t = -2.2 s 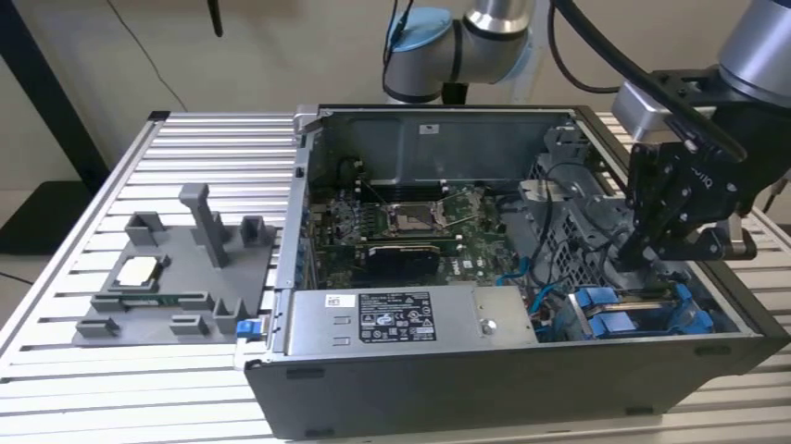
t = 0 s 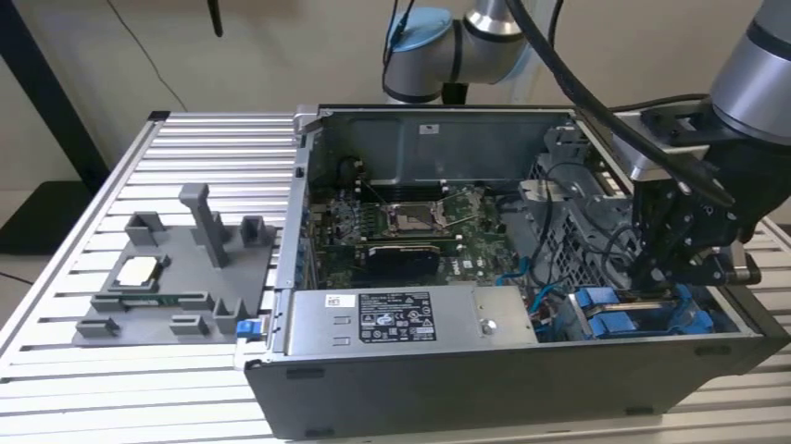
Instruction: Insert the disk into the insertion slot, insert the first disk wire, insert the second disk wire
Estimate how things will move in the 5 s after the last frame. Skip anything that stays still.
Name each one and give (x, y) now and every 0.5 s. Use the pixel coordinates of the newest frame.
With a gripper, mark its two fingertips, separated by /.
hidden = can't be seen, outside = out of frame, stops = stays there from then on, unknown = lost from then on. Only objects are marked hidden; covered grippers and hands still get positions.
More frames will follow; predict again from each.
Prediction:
gripper: (641, 277)/(644, 282) (642, 278)/(645, 283) (641, 280)/(645, 285) (641, 280)/(644, 285) (638, 284)/(642, 289) (636, 284)/(640, 291) (638, 279)/(645, 291) (642, 274)/(649, 286) (646, 267)/(653, 279) (650, 261)/(658, 273) (655, 255)/(663, 267)

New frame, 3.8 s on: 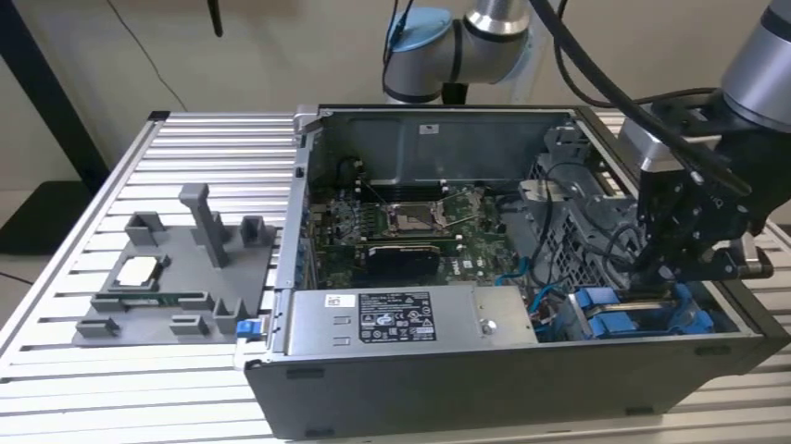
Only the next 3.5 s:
gripper: (644, 269)/(652, 282) (649, 263)/(656, 275) (653, 257)/(661, 269) (657, 252)/(665, 264) (659, 249)/(667, 261) (661, 246)/(670, 258) (665, 241)/(674, 253) (667, 237)/(676, 250)

